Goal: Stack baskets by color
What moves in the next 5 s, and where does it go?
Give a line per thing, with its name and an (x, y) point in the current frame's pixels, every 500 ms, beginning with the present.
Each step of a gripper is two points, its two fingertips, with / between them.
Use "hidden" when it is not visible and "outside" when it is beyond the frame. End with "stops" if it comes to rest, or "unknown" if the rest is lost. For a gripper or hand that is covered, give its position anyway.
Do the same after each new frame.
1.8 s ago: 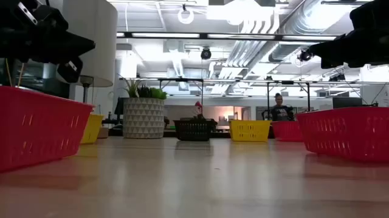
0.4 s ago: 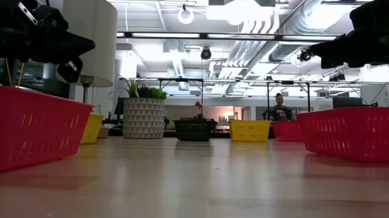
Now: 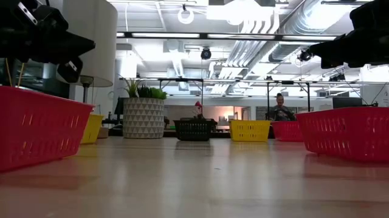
robot's left gripper: (93, 45)/(93, 45) (93, 45)/(93, 45) (93, 45)/(93, 45) (93, 45)/(93, 45) (93, 44)/(93, 44) (100, 5)/(100, 5) outside outside stops
robot's right gripper: (310, 51)/(310, 51) (310, 51)/(310, 51) (310, 51)/(310, 51) (310, 51)/(310, 51) (309, 34)/(309, 34) outside outside (286, 40)/(294, 46) (288, 76)/(299, 80) (302, 116)/(306, 115) (300, 134)/(301, 132)

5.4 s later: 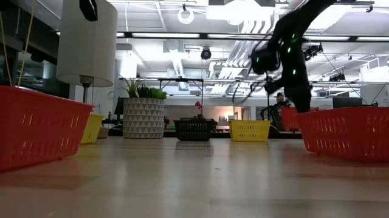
red plastic basket: (305, 119) (327, 57) (347, 54) (354, 84) (356, 109) (355, 120) (355, 127) (348, 127) (330, 127) (322, 128) (322, 128)
red plastic basket: (356, 134) (356, 134) (356, 134) (356, 134) (356, 134) (355, 134) (355, 134) (348, 134) (330, 133) (322, 133) (322, 133)
robot's right gripper: (304, 118)/(304, 118) (307, 36)/(307, 36) (368, 43)/(368, 43) outside outside/(384, 89) (370, 49)/(337, 60) (349, 106)/(347, 106) (304, 125)/(304, 125) (262, 119)/(262, 119) (268, 64)/(268, 64) (273, 62)/(273, 62)

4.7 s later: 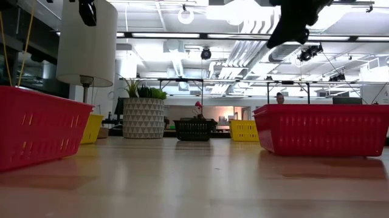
red plastic basket: (322, 128) (322, 128) (322, 128) (322, 128) (322, 128) (322, 128) (322, 128) (322, 128) (322, 128) (322, 128) (304, 128)
red plastic basket: (322, 133) (322, 133) (322, 133) (322, 133) (322, 133) (322, 133) (322, 133) (322, 133) (322, 133) (322, 133) (304, 133)
red plastic basket: (26, 128) (26, 128) (26, 128) (26, 128) (26, 128) (27, 128) (28, 127) (79, 90) (164, 29) (284, 24) (295, 62)
robot's left gripper: outside outside outside (130, 7)/(130, 5) (100, 53)/(85, 36) (83, 119)/(60, 113) (69, 134)/(54, 133) (94, 89)/(94, 89) (183, 12)/(183, 11) (290, 8)/(290, 8) (298, 56)/(298, 56)
robot's right gripper: (269, 47)/(269, 47) (262, 29)/(262, 29) (259, 2)/(259, 2) (259, 4)/(259, 4) (259, 11)/(259, 11) (259, 16)/(259, 16) (259, 19)/(259, 19) (259, 21)/(259, 21) outside outside outside

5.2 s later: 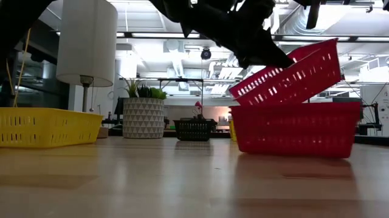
red plastic basket: (295, 128) (290, 127) (286, 127) (282, 127) stops
red plastic basket: (295, 133) (290, 133) (286, 132) (282, 132) stops
red plastic basket: (288, 80) (286, 95) (284, 110) (282, 122) stops
robot's left gripper: (291, 66)/(291, 66) (286, 75)/(286, 75) (278, 74)/(281, 70) (237, 13)/(240, 1) outside outside outside outside outside (136, 3)/outside (93, 88)/(100, 77)

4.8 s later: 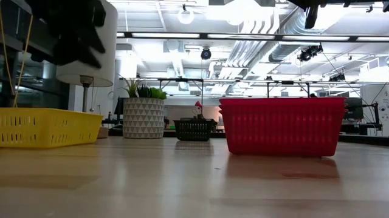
yellow plastic basket: (46, 128) (46, 128) (51, 127) (56, 127) (96, 100) (167, 73) (200, 74) (213, 76) (242, 76) (275, 72) (271, 69)
robot's left gripper: (101, 68)/(104, 55) (87, 109)/(98, 101) (77, 124)/(89, 119) (54, 142)/(65, 139) (81, 112)/(81, 112) (158, 69)/(158, 69) (190, 83)/(190, 83) (200, 80)/(200, 80) (210, 67)/(210, 66) (187, 12)/(189, 8) outside
robot's right gripper: outside outside outside outside (274, 1)/(274, 1) (249, 26)/(251, 31) (235, 58)/(248, 69) (230, 82)/(243, 90) (249, 88)/(250, 89) (301, 75)/(301, 75) (269, 78)/(269, 78)

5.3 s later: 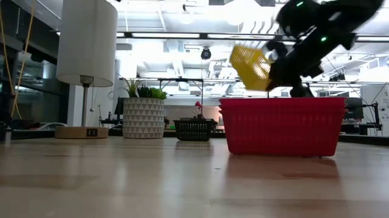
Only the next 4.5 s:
yellow plastic basket: (258, 69) (248, 93) (244, 102) (249, 107) (262, 105) (264, 86) (262, 86) (254, 101) (250, 105) (249, 105)
robot's right gripper: (266, 89)/(266, 89) (260, 105)/(260, 105) (263, 108)/(263, 108) (272, 112)/(272, 112) (283, 106)/(283, 106) (267, 77)/(267, 77) (250, 83)/(250, 83) (239, 103)/(239, 103) (237, 105)/(237, 105) (236, 105)/(236, 105)

